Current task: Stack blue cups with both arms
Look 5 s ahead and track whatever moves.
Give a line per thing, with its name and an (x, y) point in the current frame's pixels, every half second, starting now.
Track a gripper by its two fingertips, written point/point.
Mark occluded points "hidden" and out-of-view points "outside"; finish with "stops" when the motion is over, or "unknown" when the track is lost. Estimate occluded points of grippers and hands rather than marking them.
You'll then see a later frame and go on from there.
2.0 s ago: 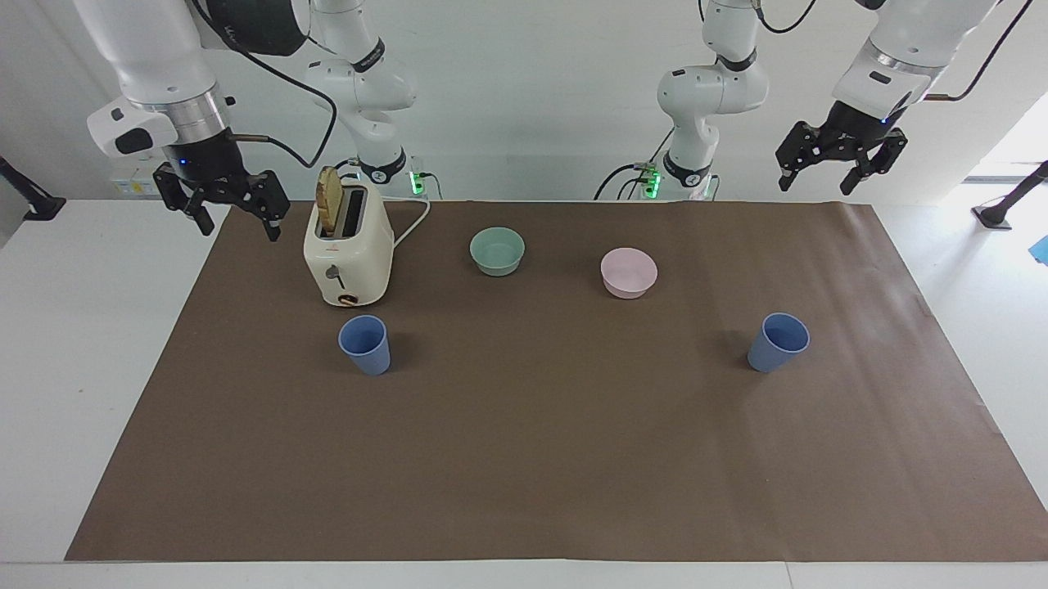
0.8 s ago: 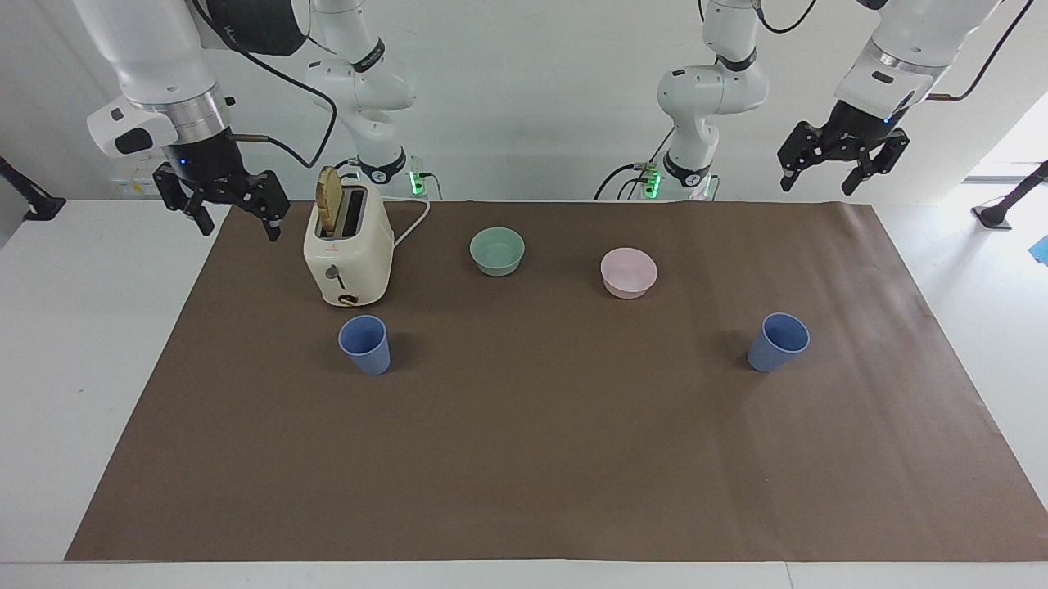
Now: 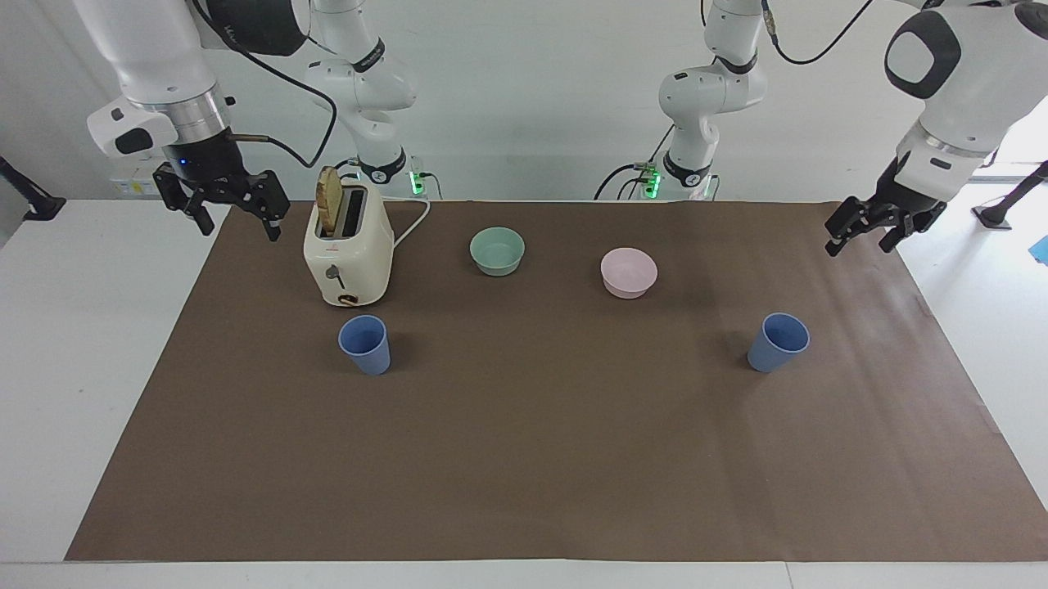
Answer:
blue cup: (778, 342) (778, 342) (778, 342) (779, 341) (786, 342) (775, 338) (656, 341) (574, 350) (553, 347) stops
robot's left gripper: (834, 249)/(884, 245) (823, 307)/(866, 299) (795, 329)/(834, 320) (790, 334)/(813, 328) (808, 339)/(810, 338) (814, 326)/(816, 325) (678, 326)/(680, 325) (594, 343)/(596, 342) (569, 341)/(571, 341) stops

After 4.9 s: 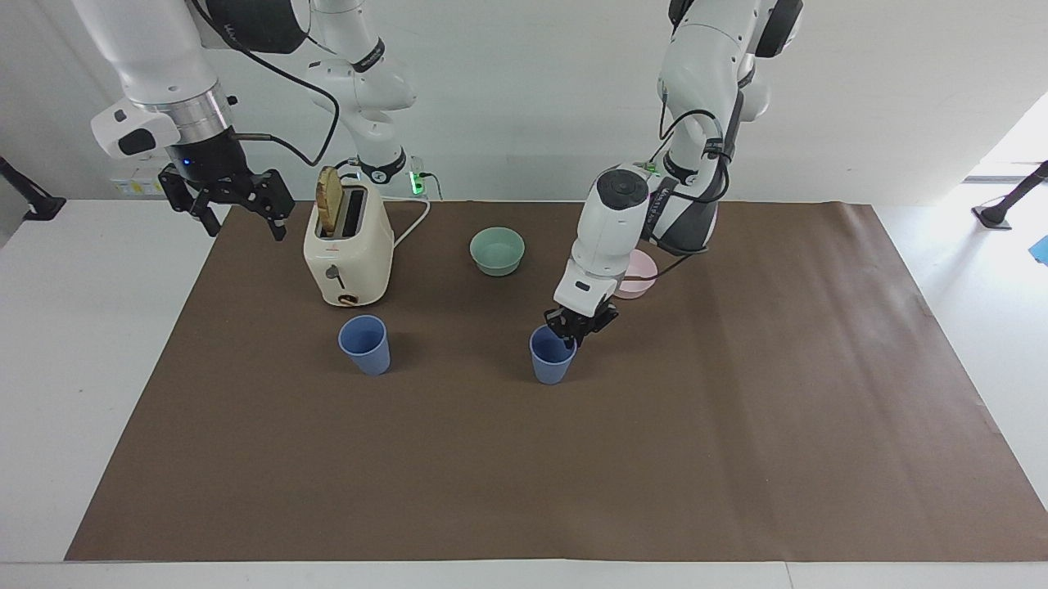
blue cup: (365, 344) (365, 344) (365, 344) (365, 344) (365, 344) (365, 344) (365, 344) (367, 344) (371, 347) (406, 344) (480, 325)
robot's left gripper: (568, 347)/(575, 346) (574, 350)/(617, 341) (651, 329)/(700, 320) (721, 303)/(773, 297) (778, 270)/(834, 270) (804, 210)/(864, 211) (800, 195)/(860, 198) stops
robot's right gripper: (217, 232)/(278, 237) (232, 248)/(290, 251) (265, 298)/(319, 299) (294, 347)/(344, 348) (305, 348)/(353, 349) (308, 343)/(356, 344) (312, 339)/(358, 339) (337, 343)/(351, 343) (347, 344)/(350, 344) (375, 342)/(377, 342) (462, 317)/(464, 317)

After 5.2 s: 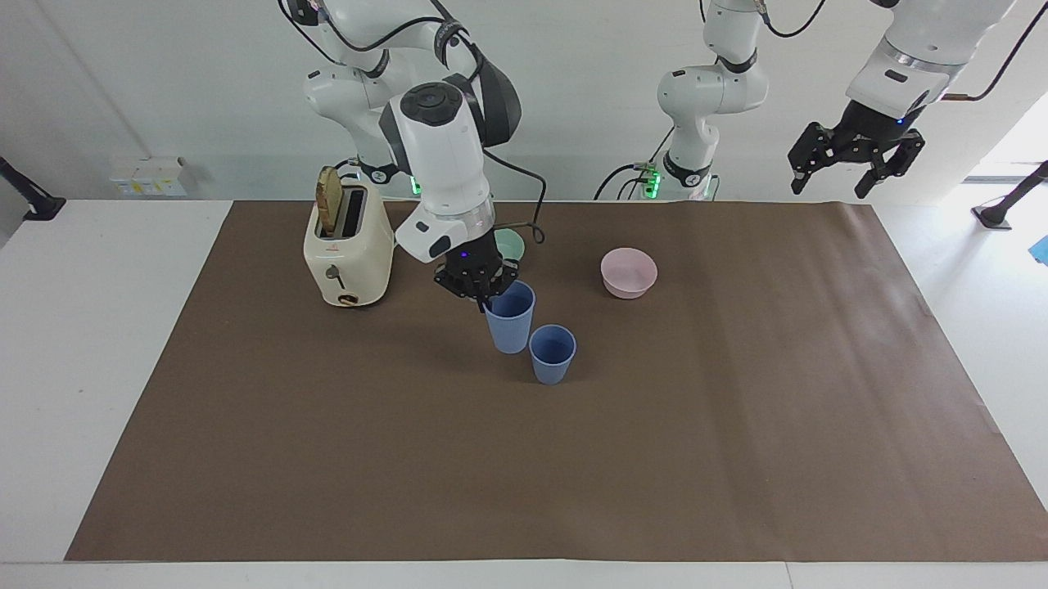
blue cup: (509, 316) (532, 308) (543, 312) (548, 315) (550, 325) (550, 330) (551, 342) stops
robot's right gripper: (484, 309)/(486, 309) (508, 303)/(510, 302) (518, 309)/(521, 308) (521, 311)/(524, 311) (525, 322)/(528, 321) (526, 331)/(528, 330) (521, 340)/(534, 338) (502, 339)/(550, 332) (451, 342)/(504, 338) (401, 314)/(457, 311) (309, 269)/(371, 265)

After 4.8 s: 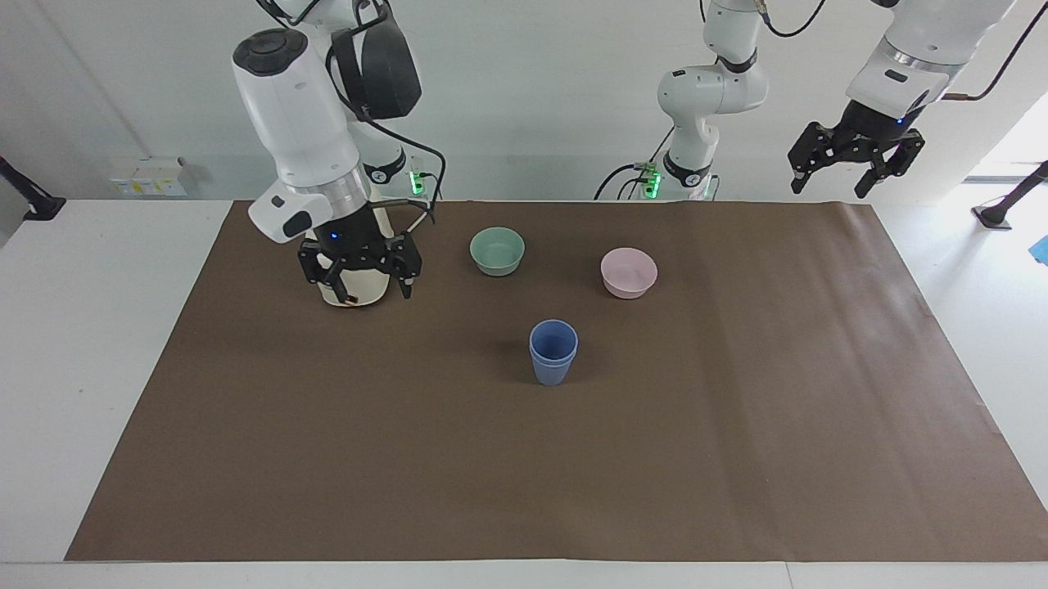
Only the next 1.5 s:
robot's right gripper: (345, 298)/(405, 294) (279, 242)/(344, 240) (245, 233)/(307, 236) (248, 234)/(311, 236)

